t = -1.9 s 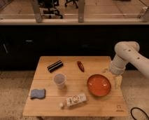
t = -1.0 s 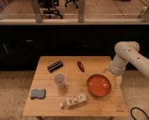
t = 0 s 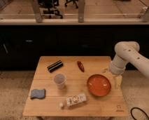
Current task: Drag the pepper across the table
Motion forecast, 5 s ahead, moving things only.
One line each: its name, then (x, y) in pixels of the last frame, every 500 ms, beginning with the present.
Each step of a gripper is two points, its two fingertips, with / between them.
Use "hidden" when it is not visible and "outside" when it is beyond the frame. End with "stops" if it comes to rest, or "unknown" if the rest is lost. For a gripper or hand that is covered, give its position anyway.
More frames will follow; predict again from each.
robot's right gripper: (115, 87)/(104, 73) (115, 87)/(104, 73) (115, 87)/(104, 73) (115, 87)/(104, 73) (108, 82)/(97, 70) (106, 79)/(94, 67) (101, 75)/(88, 65) (97, 73)/(84, 64) (95, 70)/(82, 62) (94, 68)/(81, 61) (92, 67)/(79, 61)

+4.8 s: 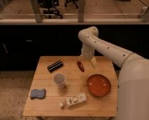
robot's right gripper: (93, 68)/(80, 61) (92, 67)/(79, 61) (91, 66)/(78, 61) (90, 66)/(77, 61) (89, 67)/(76, 62) (88, 67)/(75, 63) (87, 68)/(74, 63) (86, 68)/(74, 64) (86, 68)/(74, 64) (82, 68)/(76, 66) (80, 68)/(79, 67)

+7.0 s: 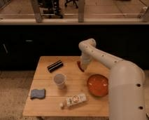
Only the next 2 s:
robot's right gripper: (86, 70)/(82, 68) (90, 71)/(79, 66) (91, 71)/(79, 65) (91, 70)/(79, 64) (91, 69)/(79, 63)

